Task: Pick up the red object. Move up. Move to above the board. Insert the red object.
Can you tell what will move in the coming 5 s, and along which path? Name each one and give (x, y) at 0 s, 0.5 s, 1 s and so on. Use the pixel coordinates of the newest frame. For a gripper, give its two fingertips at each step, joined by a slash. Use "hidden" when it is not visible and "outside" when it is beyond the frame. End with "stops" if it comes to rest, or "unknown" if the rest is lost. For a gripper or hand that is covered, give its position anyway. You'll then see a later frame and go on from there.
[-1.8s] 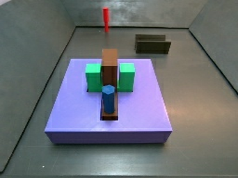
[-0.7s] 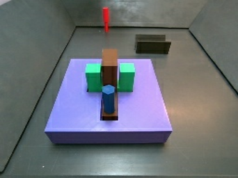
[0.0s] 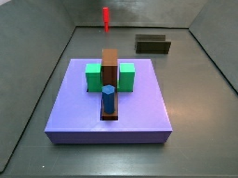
red cylindrical peg: (106, 19) (106, 19) (106, 19) (106, 19) (106, 19) (106, 19) (105, 19) (104, 19) (104, 16) (104, 7) (103, 0)
gripper: outside (119, 3)/(99, 2) (116, 7)/(97, 6) (115, 11)/(96, 10) (113, 17)/(95, 16) (113, 16)/(94, 14) (108, 15)/(99, 15) (108, 15)/(100, 14) (108, 14)/(100, 13) (109, 7)/(100, 6) outside

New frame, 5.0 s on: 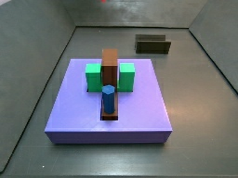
red cylindrical peg: (103, 0) hidden hidden hidden hidden hidden hidden (111, 26) (111, 36) (111, 41) (111, 44)
gripper: outside outside outside outside outside outside outside (119, 18)/(103, 19) (119, 33)/(104, 33) (119, 34)/(103, 34) (119, 39)/(103, 39)

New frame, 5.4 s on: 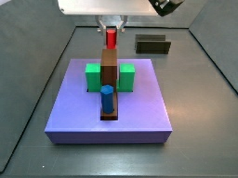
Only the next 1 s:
red cylindrical peg: (111, 49) (111, 56) (113, 57)
gripper: (118, 43)/(103, 43) (118, 50)/(103, 50) (120, 52)/(105, 52)

